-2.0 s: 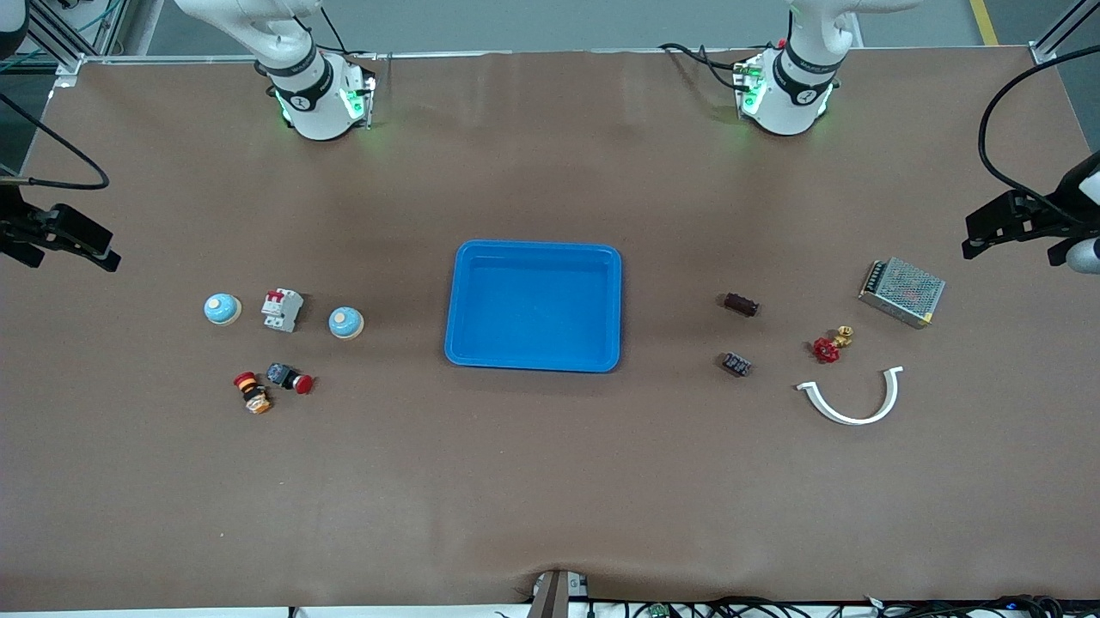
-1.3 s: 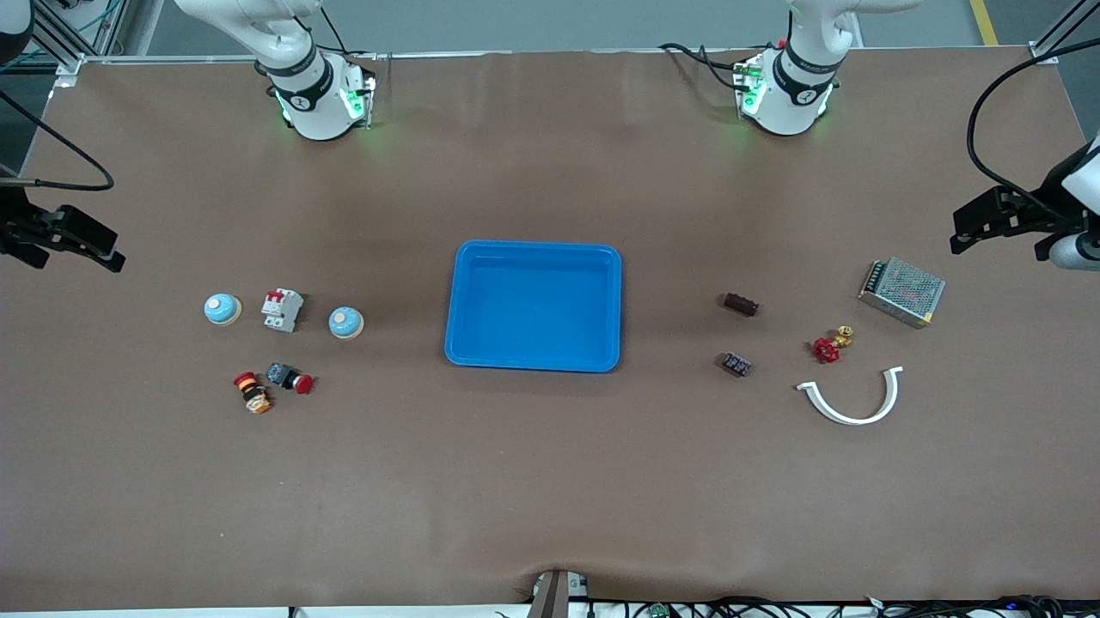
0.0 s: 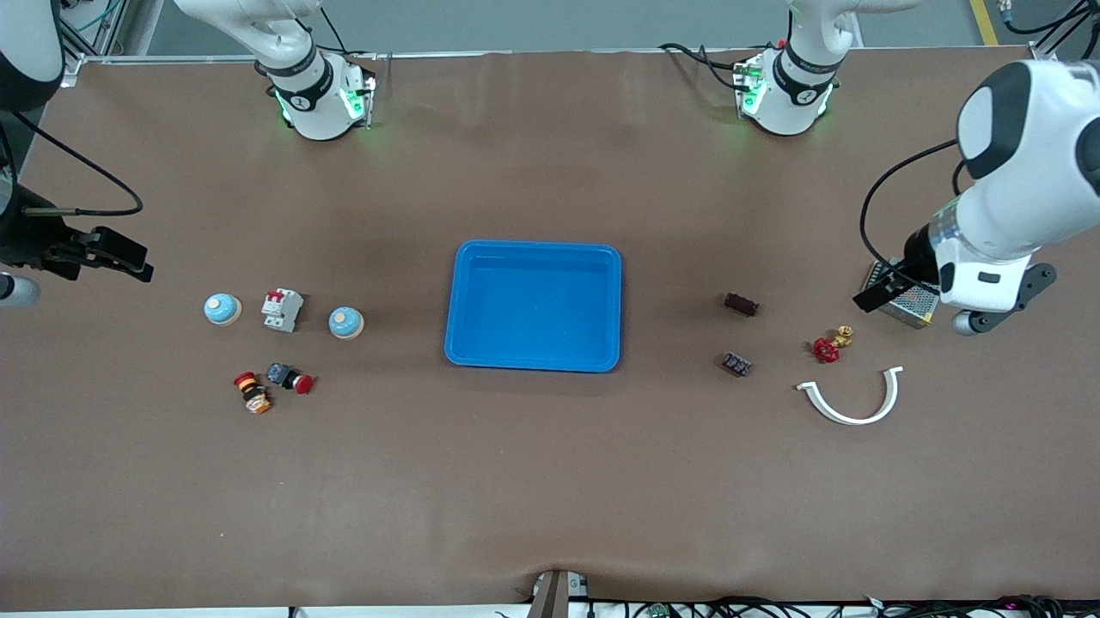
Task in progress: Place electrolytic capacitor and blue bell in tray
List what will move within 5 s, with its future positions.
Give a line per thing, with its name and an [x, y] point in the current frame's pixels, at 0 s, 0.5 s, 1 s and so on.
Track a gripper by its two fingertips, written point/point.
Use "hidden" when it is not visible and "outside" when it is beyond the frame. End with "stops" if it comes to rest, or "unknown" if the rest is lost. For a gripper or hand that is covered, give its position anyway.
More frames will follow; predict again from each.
black electrolytic capacitor: [736, 364] [736, 364] [736, 364] [736, 364] [736, 364] [736, 364] [736, 364] [734, 365] [723, 366] [690, 347] [646, 318]
robot's left gripper: [860, 304]/[904, 270] [812, 326]/[846, 289] [778, 361]/[803, 321] [752, 375]/[777, 337] [739, 391]/[761, 353] [735, 395]/[753, 357] [728, 393]/[746, 354] [729, 383]/[738, 364] [719, 376]/[724, 361] [684, 364]/[684, 347] [633, 334]/[631, 317]
robot's right gripper: [80, 274]/[148, 275] [35, 301]/[102, 289] [78, 303]/[135, 291] [119, 307]/[170, 295] [132, 305]/[181, 291] [147, 308]/[193, 295] [164, 318]/[208, 304] [174, 322]/[217, 309] [185, 317]/[228, 304] [189, 315]/[231, 302] [194, 315]/[236, 302]

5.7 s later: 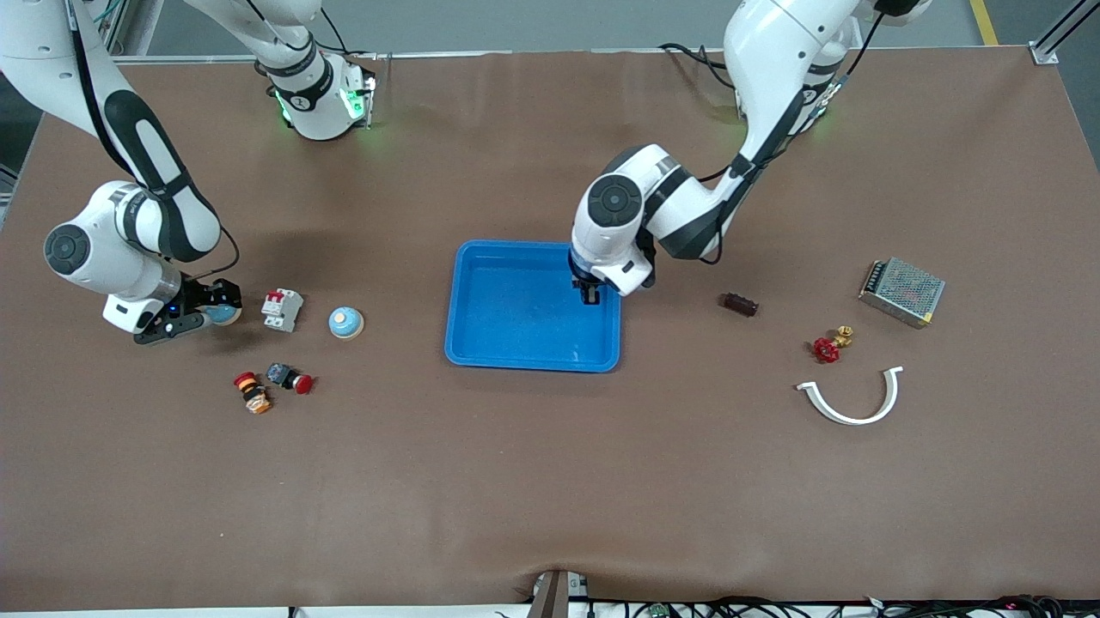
blue bell: [222, 309] [220, 311] [243, 305] [269, 298] [324, 288] [415, 286] [462, 291] [481, 294] [489, 292] [495, 288] [499, 287]
robot's left gripper: [584, 291]/[584, 275] [578, 286]/[578, 271] [576, 288]/[577, 273] [576, 291]/[576, 276] [577, 293]/[578, 278] [576, 303]/[580, 264] [597, 311]/[601, 269] [638, 322]/[647, 277] [665, 318]/[678, 275] [702, 319]/[716, 277] [728, 325]/[742, 285]
robot's right gripper: [198, 315]/[236, 303] [204, 315]/[232, 306] [179, 316]/[207, 305] [202, 305]/[237, 299] [308, 285]/[343, 289] [409, 278]/[442, 287] [449, 288]/[480, 297] [470, 288]/[499, 296] [477, 288]/[505, 295] [481, 282]/[509, 288] [488, 281]/[515, 287]

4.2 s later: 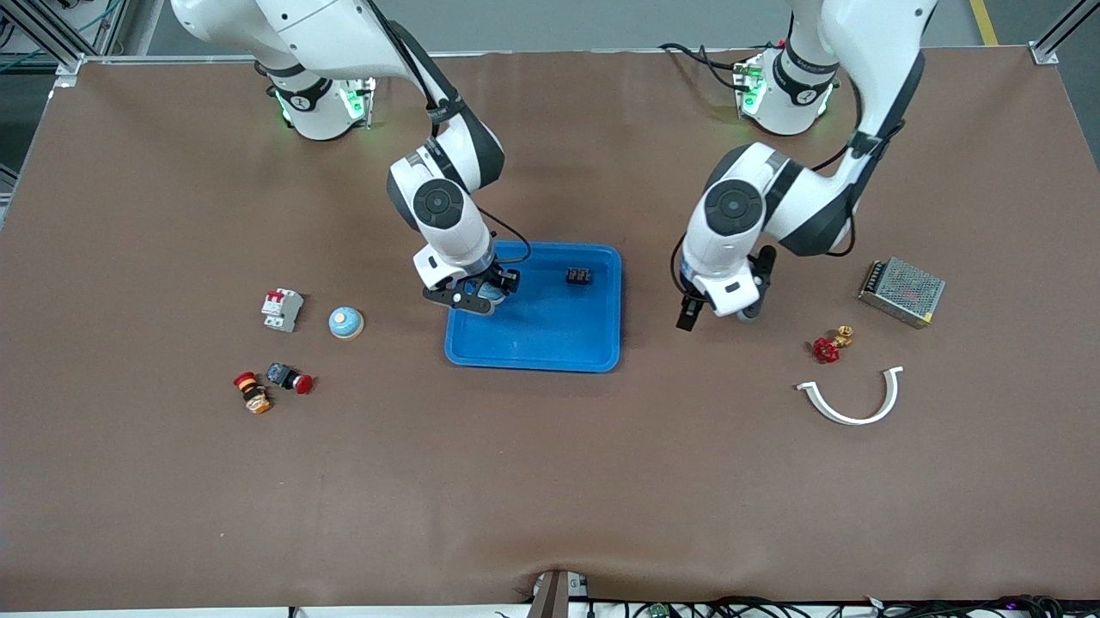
robot's left gripper: [685, 320]/[699, 278] [714, 324]/[727, 283] [731, 325]/[747, 286] [718, 315]/[733, 279] [717, 311]/[733, 276] [733, 313]/[749, 279] [732, 313]/[749, 279] [740, 325]/[756, 291] [737, 332]/[750, 298] [729, 327]/[736, 305] [732, 326]/[737, 312]
robot's right gripper: [478, 284]/[506, 291] [486, 281]/[514, 286] [484, 280]/[519, 287] [469, 268]/[514, 277] [370, 267]/[425, 268] [308, 293]/[363, 286] [296, 314]/[346, 305] [306, 318]/[354, 310] [309, 327]/[355, 319] [318, 332]/[362, 324] [321, 331]/[362, 324]

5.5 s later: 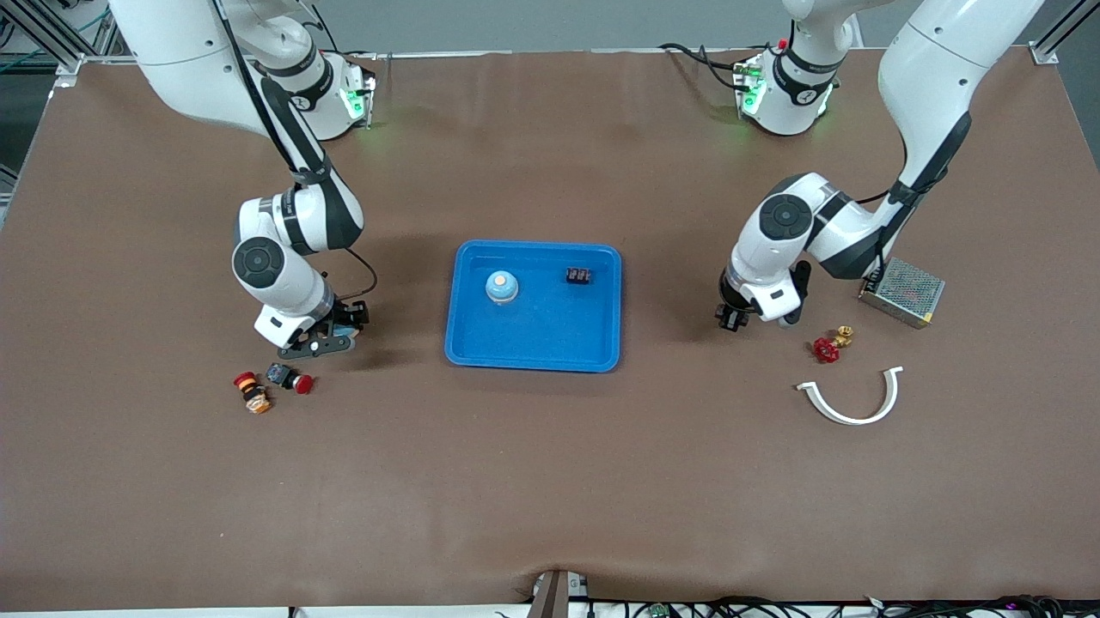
blue bell: [344, 326] [382, 318] [421, 309] [454, 312] [478, 323] [493, 323] stops
dark brown electrolytic capacitor: [732, 312] [690, 303] [647, 294] [614, 295] [595, 307] [583, 312] stops
robot's left gripper: [725, 324]/[728, 310] [682, 314]/[684, 299] [636, 302]/[637, 287] [607, 302]/[608, 286] [590, 317]/[591, 302] [580, 320]/[581, 305] [574, 323]/[575, 309] [572, 326]/[573, 311] [569, 335]/[574, 302] [575, 342]/[580, 301] [601, 352]/[609, 308]
robot's right gripper: [328, 331]/[357, 326] [332, 321]/[363, 315] [386, 306]/[418, 306] [440, 311]/[472, 314] [462, 325]/[492, 329] [476, 322]/[506, 326] [475, 323]/[510, 327] [469, 316]/[514, 321] [416, 257]/[470, 263] [284, 202]/[345, 201] [123, 226]/[184, 226]

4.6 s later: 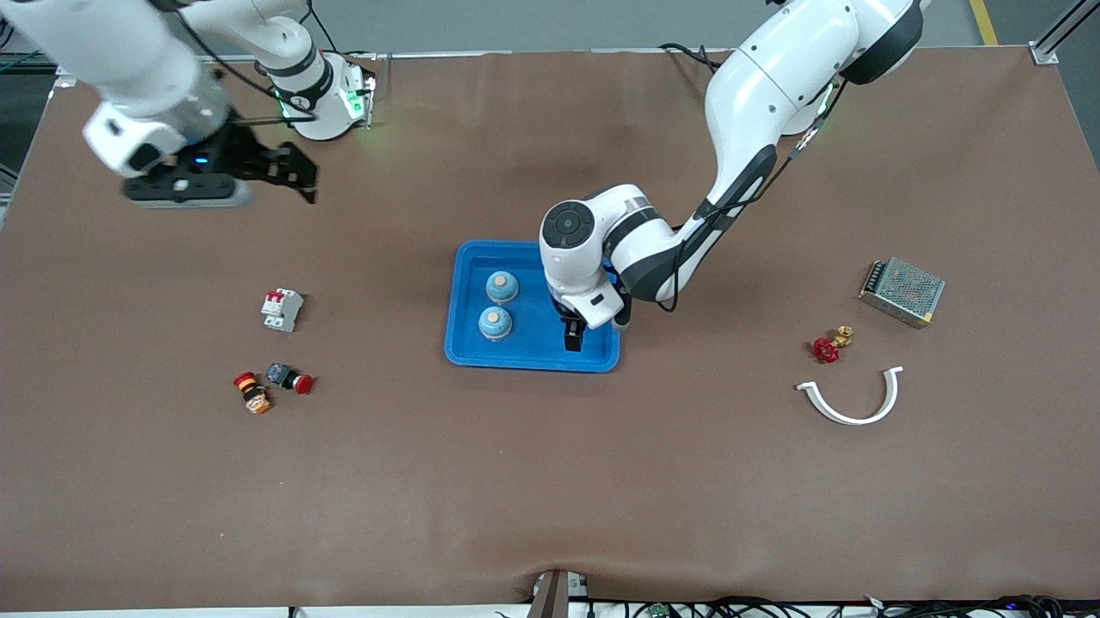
robot's left gripper: [577, 343]/[582, 301] [614, 358]/[622, 313] [677, 373]/[687, 324] [719, 370]/[734, 320] [748, 367]/[775, 321] [808, 358]/[850, 321] [857, 346]/[909, 318] [902, 303]/[962, 288] [893, 278]/[959, 277] [905, 261]/[975, 260] [907, 261]/[977, 261]
robot's right gripper: [249, 201]/[310, 199] [113, 233]/[174, 235] [47, 238]/[114, 243] [56, 247]/[122, 252] [62, 253]/[128, 258] [58, 253]/[125, 258] [61, 252]/[128, 257] [52, 253]/[122, 257] [46, 258]/[115, 263] [63, 270]/[129, 276] [46, 267]/[112, 275]

